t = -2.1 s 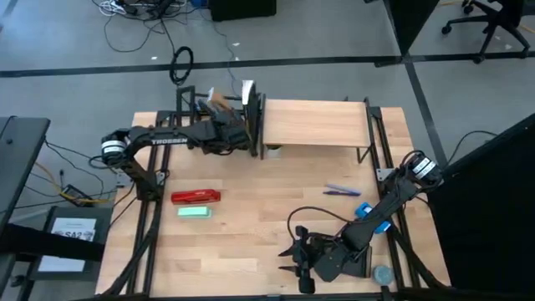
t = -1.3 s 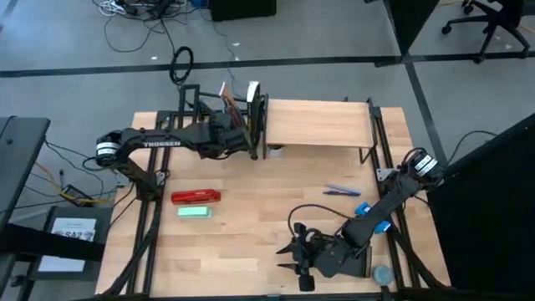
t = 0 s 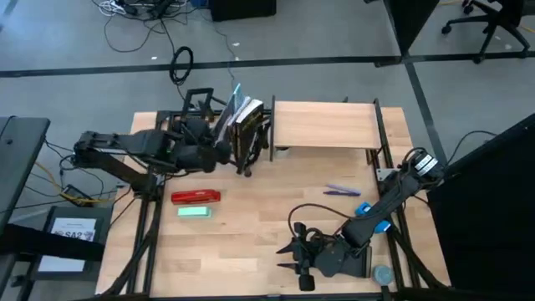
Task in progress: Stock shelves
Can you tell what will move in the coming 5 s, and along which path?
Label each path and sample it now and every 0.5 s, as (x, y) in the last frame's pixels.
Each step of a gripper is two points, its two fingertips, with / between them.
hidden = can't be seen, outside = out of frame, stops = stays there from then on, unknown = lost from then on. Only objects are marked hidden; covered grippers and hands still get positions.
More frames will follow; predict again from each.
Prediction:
blue and gray book: (227, 120) (234, 117) (239, 205) (243, 242) (247, 232) (248, 228) (248, 228) (249, 228) (239, 224) stops
Acadia book: (238, 126) (243, 130) (231, 135) (226, 137) stops
black Outsiders book: (250, 129) (252, 131) (234, 131) stops
mint green eraser: (194, 212) (194, 212) (194, 212) (194, 212) (193, 211) (193, 210) (192, 209) (192, 208) (185, 202) stops
left gripper: (220, 131)/(223, 134) (211, 130)/(213, 133) (228, 211)/(230, 214) (236, 243)/(238, 247) (237, 233)/(239, 236) (239, 227)/(240, 231) (244, 227)/(244, 231) (249, 227)/(248, 232) (256, 225)/(250, 236) (251, 227)/(249, 242) (232, 235)/(242, 247)
right gripper: (276, 253)/(277, 265) (276, 253)/(277, 265) (282, 260)/(285, 273) (289, 262)/(292, 275) (291, 260)/(293, 273) (291, 260)/(293, 273) (291, 260)/(293, 273) (291, 260)/(293, 273) (291, 260)/(293, 273) (284, 242)/(286, 255) (268, 216)/(270, 227)

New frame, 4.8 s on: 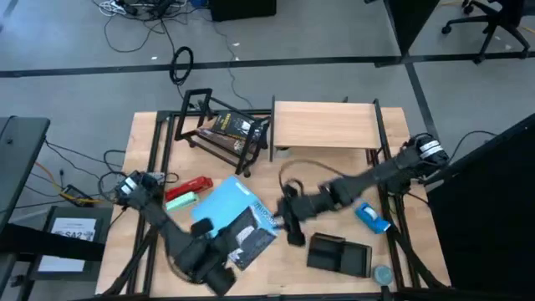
blue and gray book: (237, 222) (236, 227) (234, 231) (237, 234) (255, 231) (265, 227) (274, 238) (279, 242) (273, 232) (267, 231) (266, 232)
left gripper: (234, 233)/(243, 246) (230, 236)/(239, 249) (225, 240)/(236, 251) (230, 244)/(238, 255) (254, 238)/(259, 246) (264, 233)/(267, 238) (268, 243)/(270, 246) (275, 241)/(276, 244) (261, 231)/(261, 234) (254, 231)/(253, 235) (248, 229)/(247, 234)
right gripper: (273, 216)/(274, 228) (262, 215)/(264, 226) (252, 215)/(255, 224) (247, 215)/(250, 223) (255, 219)/(258, 225) (259, 223)/(262, 226) (287, 224)/(291, 228) (319, 233)/(326, 241) (324, 238)/(331, 247) stops

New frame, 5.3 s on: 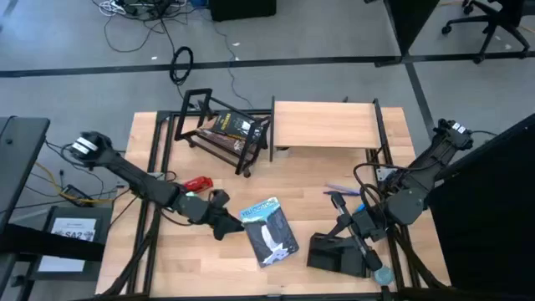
Acadia book: (227, 137) (227, 137) (228, 136) (229, 133) (230, 132) (231, 131) (231, 130) (242, 146) (257, 167) (266, 186) (267, 205)
left gripper: (245, 223)/(243, 230) (222, 173)/(219, 184) (225, 145)/(225, 158) (231, 136)/(231, 149) (236, 129)/(235, 143) (236, 129)/(235, 139) (234, 131)/(234, 136) (240, 151)/(241, 155) (247, 176)/(249, 180) (253, 199)/(255, 202) (255, 217)/(257, 221)
right gripper: (323, 239)/(329, 247) (322, 238)/(328, 246) (321, 237)/(328, 245) (318, 235)/(325, 243) (312, 233)/(320, 240) (312, 232)/(319, 239) (312, 232)/(319, 239) (318, 241)/(325, 248) (327, 251)/(333, 259) (333, 258)/(338, 267) (334, 260)/(339, 268)

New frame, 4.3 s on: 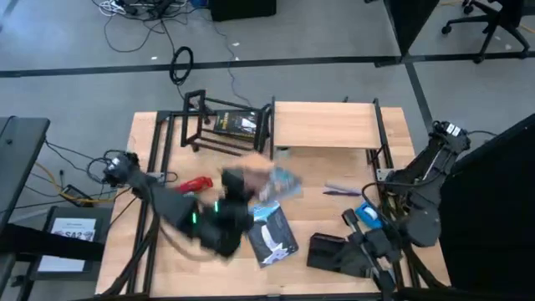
Acadia book: (266, 179) (267, 197) (268, 216) (269, 232) stops
left gripper: (252, 191)/(254, 195) (254, 210)/(257, 213) (256, 228)/(259, 232) (257, 243)/(261, 249) (249, 234)/(255, 245) (247, 193)/(249, 207) (243, 135)/(242, 150) (239, 121)/(239, 136) (239, 119)/(238, 134) stops
right gripper: (332, 258)/(337, 266) (334, 259)/(339, 268) (335, 261)/(340, 269) (337, 262)/(342, 271) (337, 262)/(342, 271) (337, 262)/(341, 271) (335, 265)/(339, 272) (334, 265)/(339, 273) (331, 262)/(335, 270) (326, 258)/(330, 265) (322, 253)/(326, 260)

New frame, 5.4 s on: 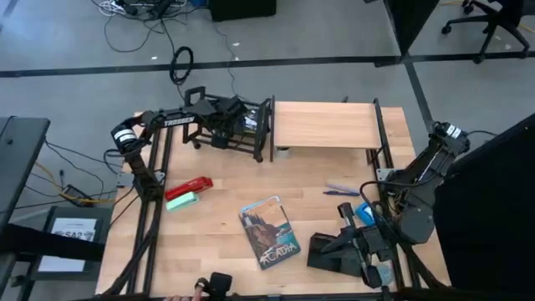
black Outsiders book: (239, 121) (239, 120) (236, 113) (229, 103) (224, 115) (228, 145) (228, 145) (228, 145) (228, 144) (229, 141) (229, 135)
left gripper: (242, 114)/(239, 127) (241, 113)/(238, 125) (240, 110)/(239, 117) (237, 107)/(238, 113) (238, 114)/(239, 122) (239, 126)/(238, 136) (233, 126)/(229, 136) (230, 124)/(223, 132) (232, 125)/(227, 131) (233, 125)/(230, 129) (237, 121)/(235, 125)
right gripper: (320, 250)/(324, 257) (318, 247)/(322, 253) (318, 247)/(322, 253) (324, 253)/(328, 260) (332, 263)/(336, 269) (331, 262)/(335, 269) (328, 260)/(332, 267) (320, 253)/(324, 260) (318, 238)/(321, 245) stops

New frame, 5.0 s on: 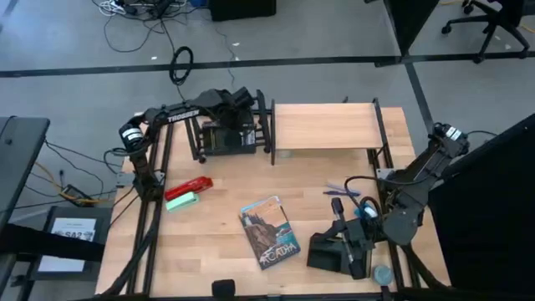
black Outsiders book: (229, 135) (241, 154) (253, 172) (266, 202) (272, 232) stops
left gripper: (237, 121)/(235, 125) (242, 150)/(242, 153) (247, 178)/(249, 181) (254, 211)/(257, 214) (259, 237)/(261, 240) (258, 240)/(261, 243) (258, 239)/(261, 244) (255, 237)/(260, 247) (255, 226)/(259, 240) (258, 174)/(259, 189) (254, 144)/(255, 157)
right gripper: (318, 238)/(321, 245) (318, 243)/(322, 250) (319, 249)/(323, 255) (319, 252)/(324, 258) (319, 246)/(323, 253) (318, 238)/(321, 245) stops

